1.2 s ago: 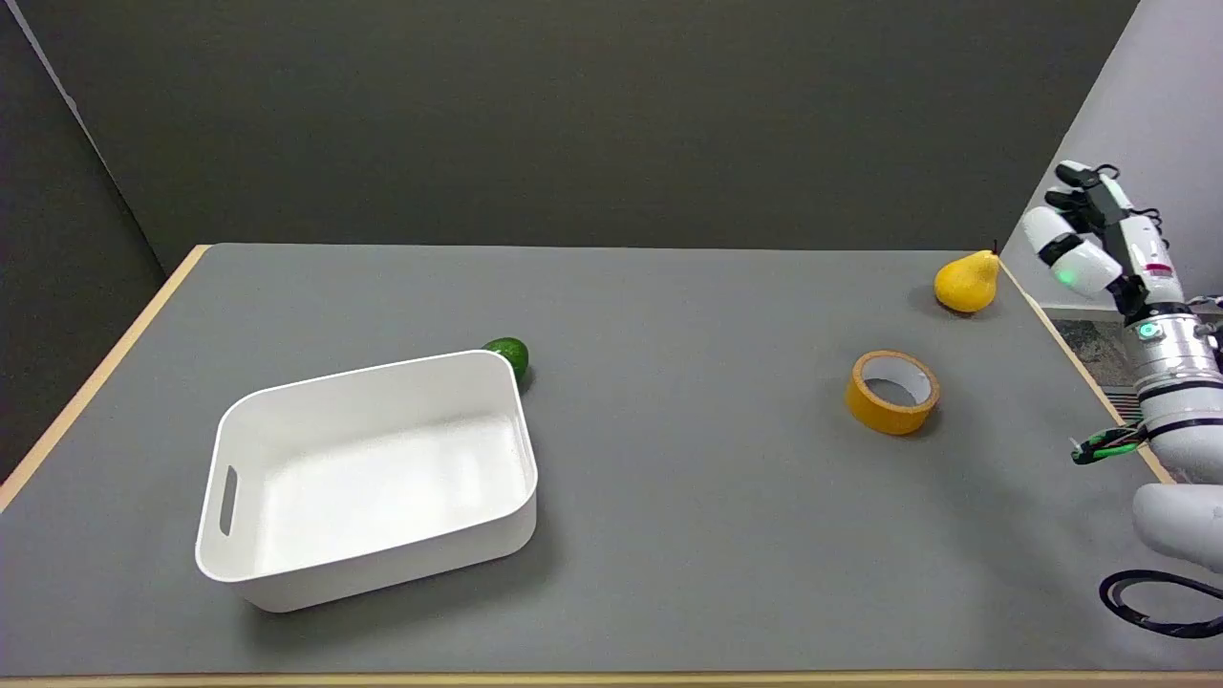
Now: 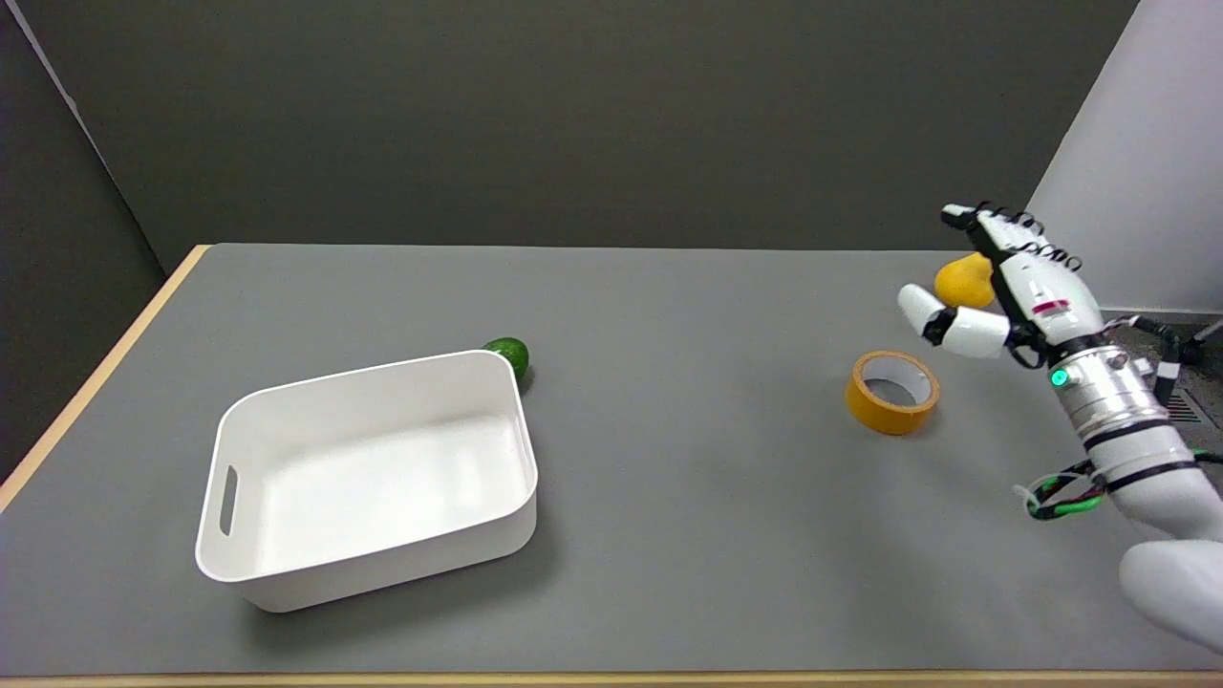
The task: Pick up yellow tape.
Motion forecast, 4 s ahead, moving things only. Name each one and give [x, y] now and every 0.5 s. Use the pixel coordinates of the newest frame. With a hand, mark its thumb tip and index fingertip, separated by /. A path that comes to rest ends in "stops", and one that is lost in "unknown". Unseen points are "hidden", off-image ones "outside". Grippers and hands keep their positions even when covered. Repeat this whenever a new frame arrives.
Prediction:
white robot hand: [906, 292]/[944, 210] [848, 348]/[883, 262] [833, 386]/[862, 289] [839, 388]/[871, 284] [844, 389]/[876, 297] [848, 398]/[883, 312] [848, 404]/[883, 324] [851, 417]/[884, 336] [835, 434]/[889, 354]

